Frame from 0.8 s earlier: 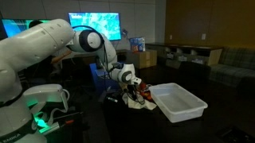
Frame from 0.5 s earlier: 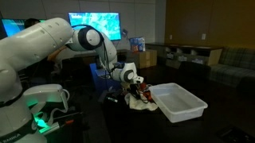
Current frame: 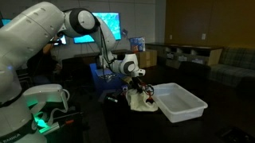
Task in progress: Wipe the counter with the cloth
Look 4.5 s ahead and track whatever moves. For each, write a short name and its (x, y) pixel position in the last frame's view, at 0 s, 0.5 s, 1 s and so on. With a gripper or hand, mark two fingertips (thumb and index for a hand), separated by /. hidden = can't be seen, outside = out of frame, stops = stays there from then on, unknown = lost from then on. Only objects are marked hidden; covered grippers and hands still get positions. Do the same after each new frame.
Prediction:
white cloth: (141, 101) (144, 92) (163, 78) (178, 77) (178, 97) (178, 102) stops
human hand on the right: (57, 37)/(59, 35) (61, 37)/(63, 35) (72, 27)/(71, 24) (81, 29)/(78, 27) outside outside outside outside outside (13, 17)/(16, 15)
human hand on the left: (60, 66)/(61, 68) (63, 67)/(64, 69) outside outside outside (64, 70)/(65, 72) (62, 70)/(64, 72) (60, 70)/(61, 73) (58, 71)/(59, 73) (56, 71)/(57, 74)
gripper: (138, 93)/(138, 93) (143, 82)/(143, 82) (164, 68)/(164, 68) (179, 65)/(178, 65) (185, 73)/(178, 71) (185, 71)/(173, 70) (176, 72)/(163, 70) (160, 77)/(149, 74) (139, 81)/(129, 77) (118, 92)/(109, 84)

